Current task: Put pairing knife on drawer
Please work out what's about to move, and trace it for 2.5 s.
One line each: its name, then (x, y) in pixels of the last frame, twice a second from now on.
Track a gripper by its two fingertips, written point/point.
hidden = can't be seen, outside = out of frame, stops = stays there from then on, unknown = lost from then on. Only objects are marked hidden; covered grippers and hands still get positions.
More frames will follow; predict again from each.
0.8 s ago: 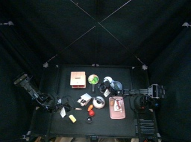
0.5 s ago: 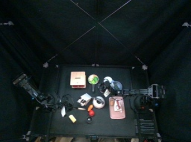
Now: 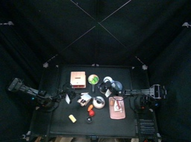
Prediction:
paring knife with black handle: (82, 94) (76, 82) (76, 81) (76, 80) (75, 80) (74, 81)
left gripper: (77, 95)/(77, 93) (73, 84)/(73, 82) (73, 83)/(73, 81) (73, 82)/(72, 80) (74, 82)/(72, 80) (75, 83)/(72, 80)
right gripper: (102, 91)/(103, 85) (106, 91)/(107, 85) stops

